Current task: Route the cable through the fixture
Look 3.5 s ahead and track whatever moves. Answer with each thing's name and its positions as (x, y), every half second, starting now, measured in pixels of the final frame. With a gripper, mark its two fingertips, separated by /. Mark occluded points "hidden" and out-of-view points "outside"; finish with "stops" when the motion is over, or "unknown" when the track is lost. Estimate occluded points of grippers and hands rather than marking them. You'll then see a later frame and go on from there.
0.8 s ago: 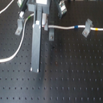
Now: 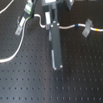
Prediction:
white cable with colored bands: (40, 22) (40, 20) (40, 18) (40, 18) (41, 17) (41, 15) (40, 14) (39, 13)
robot gripper: (48, 29)/(47, 25) (47, 27)/(47, 22) (47, 24)/(46, 20) (47, 23)/(47, 19) (49, 21)/(48, 17) (49, 21)/(48, 17) (48, 23)/(48, 18) (47, 24)/(47, 19)

